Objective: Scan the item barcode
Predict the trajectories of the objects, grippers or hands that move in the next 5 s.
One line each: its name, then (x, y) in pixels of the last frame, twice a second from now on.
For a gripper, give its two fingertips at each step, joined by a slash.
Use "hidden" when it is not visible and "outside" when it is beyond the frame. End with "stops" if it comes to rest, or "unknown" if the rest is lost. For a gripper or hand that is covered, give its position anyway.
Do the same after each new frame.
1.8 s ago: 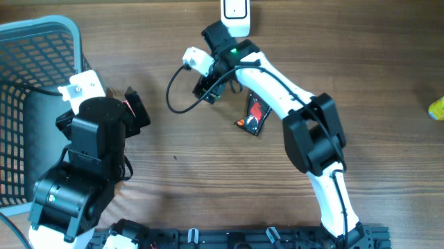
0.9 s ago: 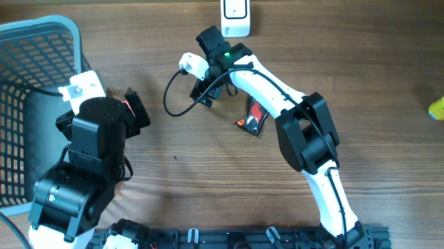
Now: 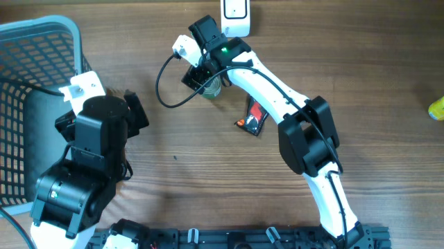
robot's right gripper: (188, 83)/(204, 57) (194, 79)/(212, 55) (192, 91)/(209, 68) (195, 97)/(211, 76) (198, 95)/(213, 76) (200, 92)/(213, 77) (200, 84)/(213, 69) (191, 60)/(207, 45) (206, 21)/(225, 10) (202, 4)/outside (204, 5)/outside

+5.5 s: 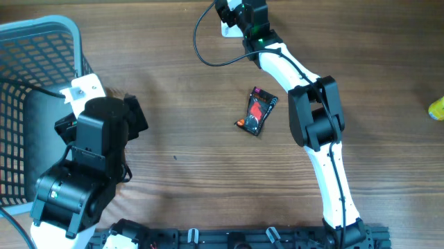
small green can: hidden hidden hidden hidden hidden (404, 48) (432, 70) (430, 77) (428, 85) (425, 92) (422, 87)
robot's left gripper: (80, 112)/(126, 97) (79, 115)/(126, 100) (79, 115)/(126, 100) (79, 115)/(125, 100) (79, 115)/(125, 100) (80, 115)/(126, 100) (85, 116)/(130, 100) (85, 116)/(130, 100) (87, 116)/(132, 101) (88, 117)/(132, 102) (87, 120)/(132, 105)
robot's right gripper: outside outside (223, 4)/outside outside (341, 11)/(367, 13) (401, 37)/(424, 50) (426, 59)/outside (405, 74)/(424, 88) (410, 76)/(429, 90) (414, 77)/(438, 97) (411, 72)/(435, 92)

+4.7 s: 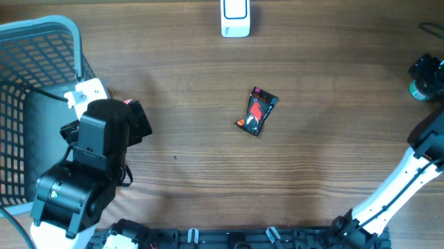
robot's left gripper: (87, 119)/(132, 103) (87, 122)/(132, 107) (87, 122)/(132, 107) (89, 121)/(134, 107) (93, 122)/(137, 109) (92, 128)/(136, 115) stops
robot's right gripper: (411, 72)/(435, 92) (418, 71)/outside (423, 48)/outside (330, 25)/(360, 36) (266, 56)/(296, 71) (230, 90)/(260, 107) (238, 117)/(264, 134) (230, 109)/(257, 124) (244, 109)/(269, 126) (244, 107)/(268, 124) (248, 110)/(263, 122)

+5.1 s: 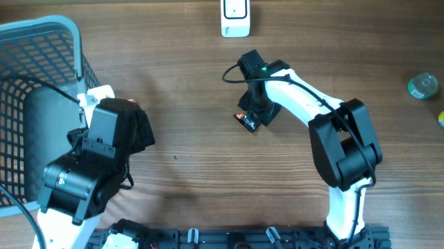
black and red packet with white back: (255, 110) (255, 108) (254, 106) (253, 104) (239, 106) (225, 108) (213, 98) (203, 79) (196, 63) (193, 57) (193, 57)
robot's left gripper: (93, 130)/(137, 118) (93, 130)/(137, 118) (93, 131)/(137, 118) (93, 131)/(137, 119) (93, 131)/(137, 119) (93, 131)/(137, 119) (93, 131)/(137, 119) (94, 132)/(138, 120) (94, 132)/(139, 120) (94, 132)/(139, 120) (132, 108)/(169, 91)
robot's right gripper: (249, 110)/(263, 121) (243, 104)/(265, 116) (249, 107)/(259, 111) (249, 105)/(256, 108) (238, 110)/(246, 113) (221, 116)/(227, 120) (212, 108)/(216, 113) (206, 91)/(207, 95) (201, 68)/(200, 69) stops

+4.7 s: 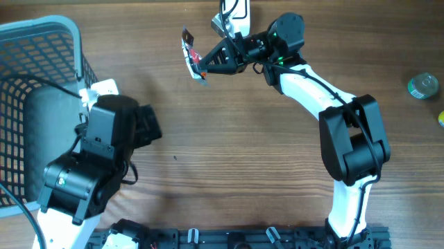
black and red packet with white back: (193, 57) (193, 58) (194, 58) (194, 58) (194, 59) (195, 59) (195, 60) (193, 63) (188, 65) (186, 63) (200, 62)
robot's left gripper: (104, 122)/(147, 110) (136, 104)/(165, 80) (141, 75)/(156, 47) (166, 61)/(177, 42) (177, 58)/(187, 42) (183, 65)/(192, 45) (193, 59)/(197, 46) (194, 55)/(195, 53) (192, 54)/(192, 53) (181, 54)/(181, 54) (206, 63)/(206, 63)
robot's right gripper: (201, 67)/(200, 69) (200, 67)/(201, 70) (200, 67)/(201, 70) (200, 67)/(201, 71) (200, 67)/(201, 71) (200, 67)/(201, 71) (201, 66)/(201, 71) (201, 66)/(202, 71) (201, 65)/(202, 71) (208, 59)/(209, 69) (215, 63)/(218, 77)

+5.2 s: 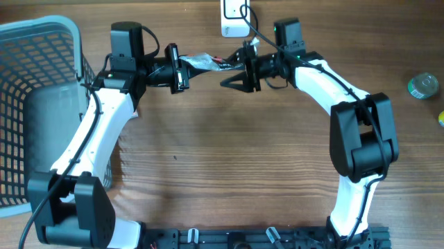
black and red packet with white back: (208, 63) (204, 62) (200, 64) (197, 77) (195, 78) (196, 79) (212, 93) stops
robot's left gripper: (213, 66)/(213, 66) (207, 64)/(207, 64) (204, 68)/(204, 68) (195, 86)/(195, 86) (192, 87)/(192, 87) (192, 87)/(192, 87) (193, 87)/(193, 87) (194, 85)/(192, 69) (215, 71)/(227, 43) (199, 72)/(224, 59) (157, 59)/(198, 52)
robot's right gripper: (217, 70)/(221, 84) (228, 88)/(238, 100) (236, 95)/(250, 96) (237, 103)/(249, 98) (231, 94)/(239, 86) (238, 75)/(249, 58) (230, 77)/(237, 65) (238, 77)/(260, 55) (243, 74)/(269, 59) (246, 73)/(276, 68) (246, 81)/(273, 93)

